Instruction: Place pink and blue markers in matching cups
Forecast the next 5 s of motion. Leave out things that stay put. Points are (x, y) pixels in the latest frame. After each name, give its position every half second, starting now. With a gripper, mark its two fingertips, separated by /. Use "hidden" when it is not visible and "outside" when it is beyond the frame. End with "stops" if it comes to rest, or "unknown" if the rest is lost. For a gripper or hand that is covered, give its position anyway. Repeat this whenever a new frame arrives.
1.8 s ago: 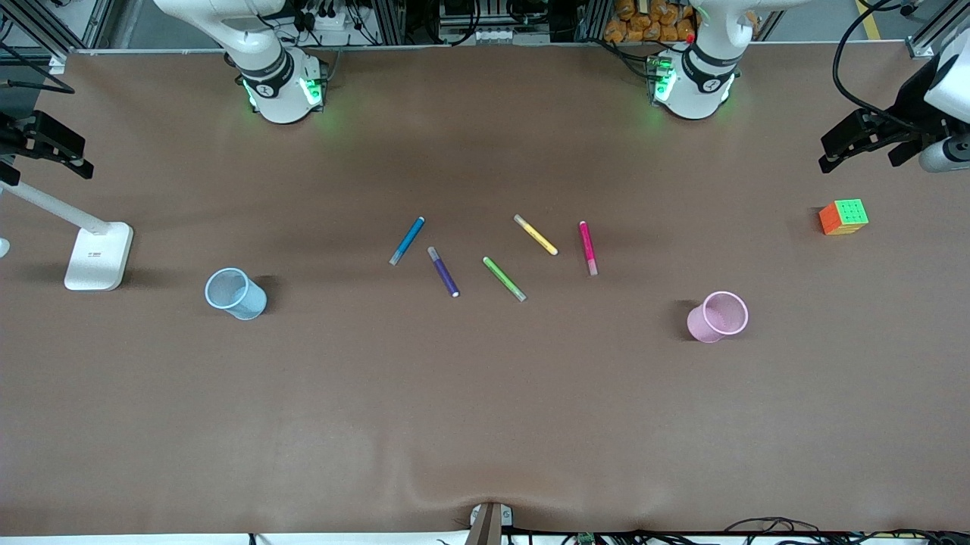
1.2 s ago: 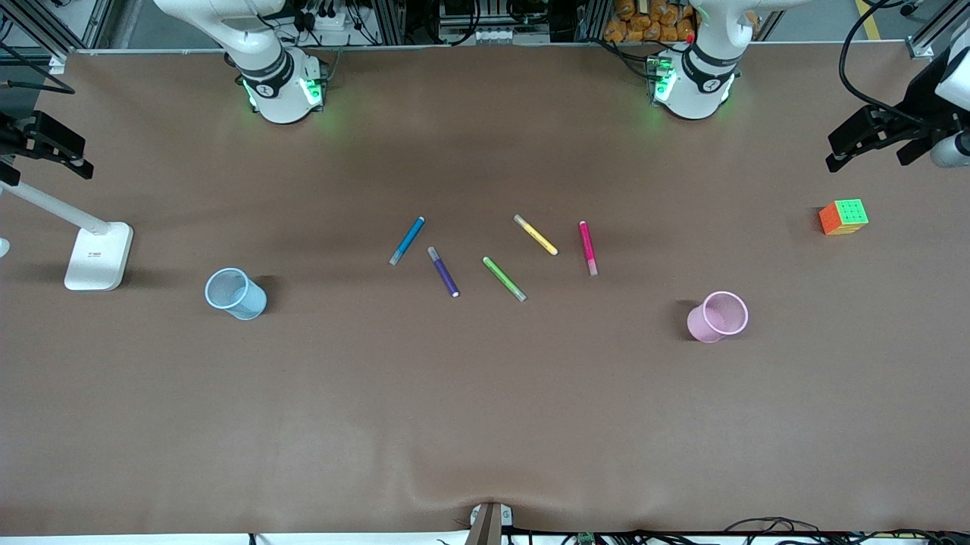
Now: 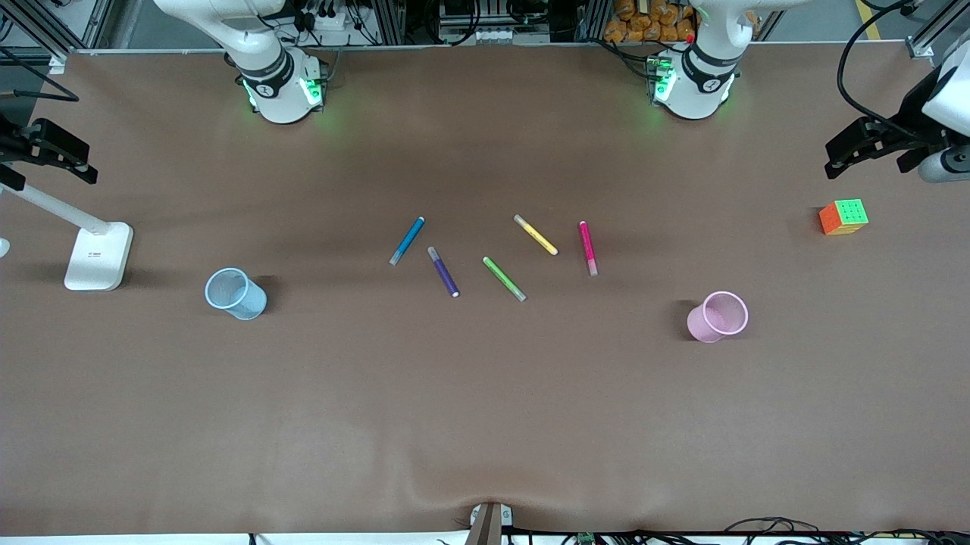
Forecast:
robot's left gripper: (835, 184)/(900, 178) (817, 193)/(880, 188) (767, 205)/(828, 204) (709, 214)/(766, 208) (670, 223)/(722, 216) (634, 234)/(681, 224) (601, 262)/(642, 247) (586, 277)/(620, 262) (580, 269)/(608, 258) (580, 263)/(605, 254) (581, 265)/(598, 260)
robot's right gripper: (27, 185)/(94, 179) (28, 186)/(95, 180) (29, 187)/(97, 181) (31, 189)/(98, 182) (31, 189)/(98, 182) (34, 190)/(100, 184) (62, 217)/(122, 212) (53, 219)/(114, 214) (98, 212)/(152, 214) (189, 221)/(239, 228) (253, 222)/(297, 236)

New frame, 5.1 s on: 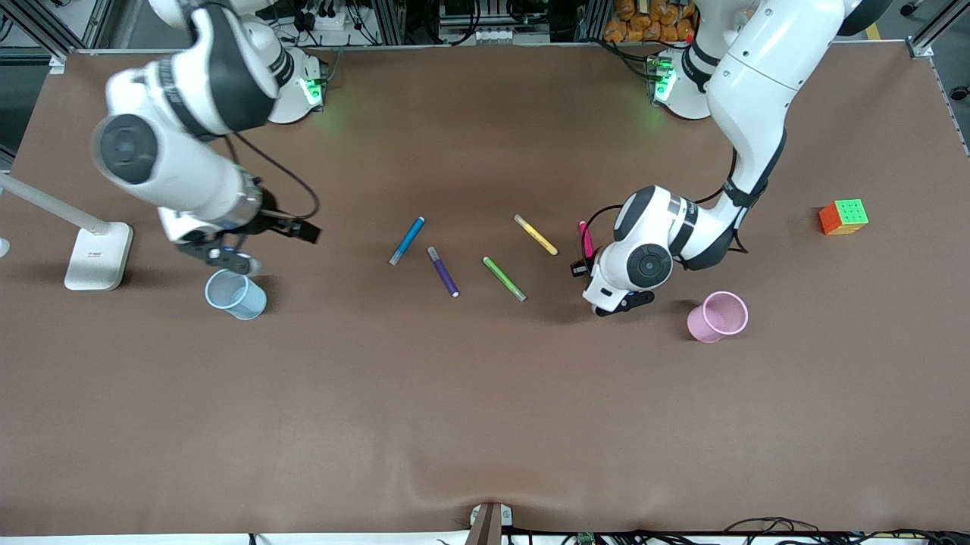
pink marker: (588, 248) (587, 250) (601, 258) (663, 274) (729, 293) (757, 314) (754, 330) (743, 329) (736, 325) stops
blue marker: (408, 241) (408, 241) (408, 241) (408, 241) (408, 241) (407, 241) (405, 243) (373, 260) (289, 280) (214, 287) (212, 293)
robot's left gripper: (582, 265)/(596, 261) (586, 264)/(592, 263) (599, 275)/(606, 273) (670, 294)/(677, 291) (742, 313)/(750, 309) (767, 336)/(775, 332) (760, 351)/(768, 348) (747, 348)/(755, 344) (742, 343)/(749, 339) stops
robot's right gripper: (269, 222)/(313, 237) (326, 223)/(364, 238) (361, 243)/(389, 254) (377, 252)/(398, 261) (389, 253)/(407, 260) (393, 254)/(403, 258) (395, 254)/(401, 256) (360, 277)/(366, 279) (269, 299)/(277, 300) (198, 305)/(206, 304) (191, 309)/(199, 309)

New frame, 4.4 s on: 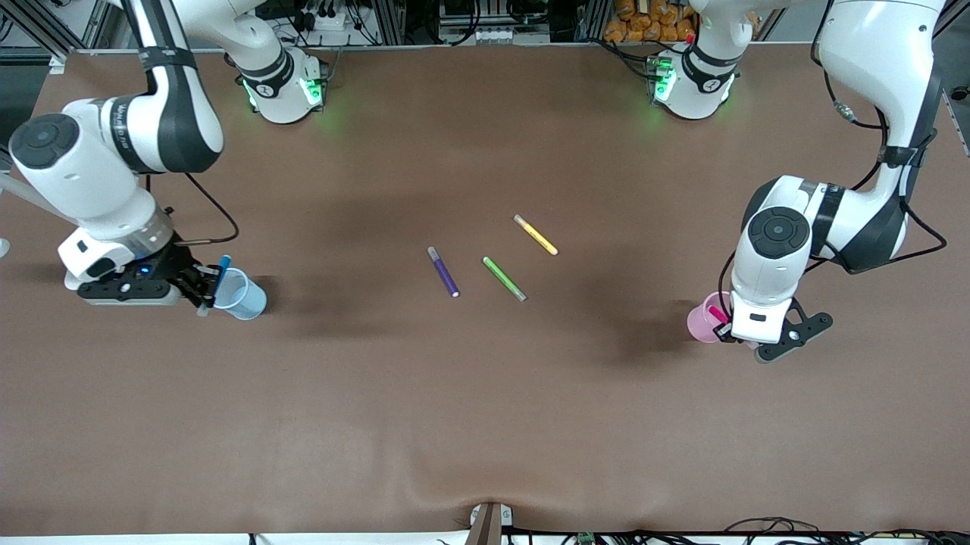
robot's left gripper: (738, 341)/(745, 337) (737, 339)/(744, 335) (735, 336)/(742, 331) (735, 335)/(742, 331) (724, 342)/(756, 322) (724, 344)/(763, 321) (735, 346)/(775, 323) (743, 343)/(785, 321) (757, 324)/(804, 306) (763, 304)/(814, 289) (758, 299)/(810, 285)
robot's right gripper: (202, 304)/(210, 304) (191, 308)/(199, 308) (196, 316)/(204, 316) (202, 320)/(210, 320) (206, 317)/(215, 317) (192, 315)/(227, 314) (180, 306)/(225, 309) (143, 289)/(188, 295) (118, 272)/(164, 280) (104, 271)/(152, 280) (95, 271)/(143, 280)

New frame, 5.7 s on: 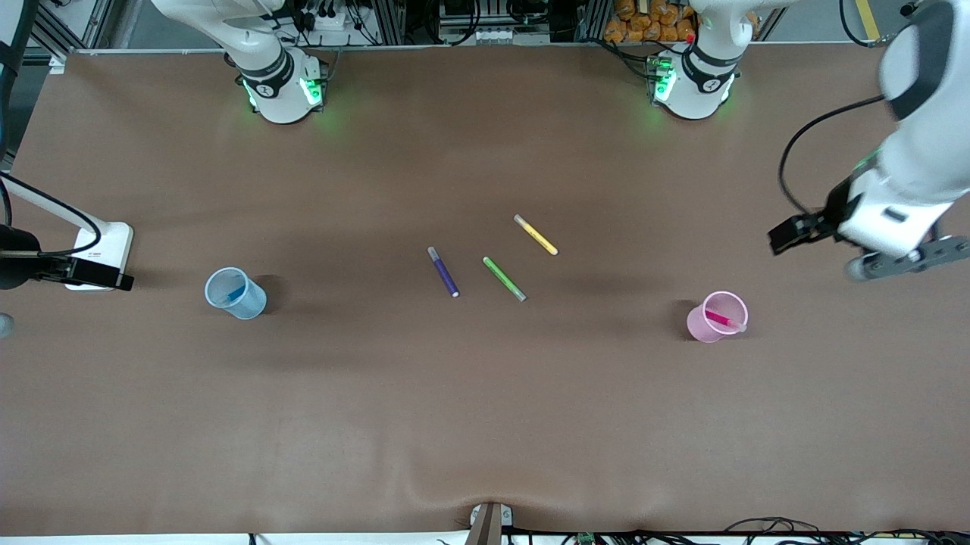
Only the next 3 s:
robot's left gripper: (779, 257)/(834, 244) (819, 194)/(874, 188) (814, 164)/(877, 160) stops
robot's right gripper: (80, 278)/(129, 284) (39, 229)/(99, 231) (24, 188)/(85, 190) (22, 183)/(87, 184) (29, 187)/(94, 187) stops

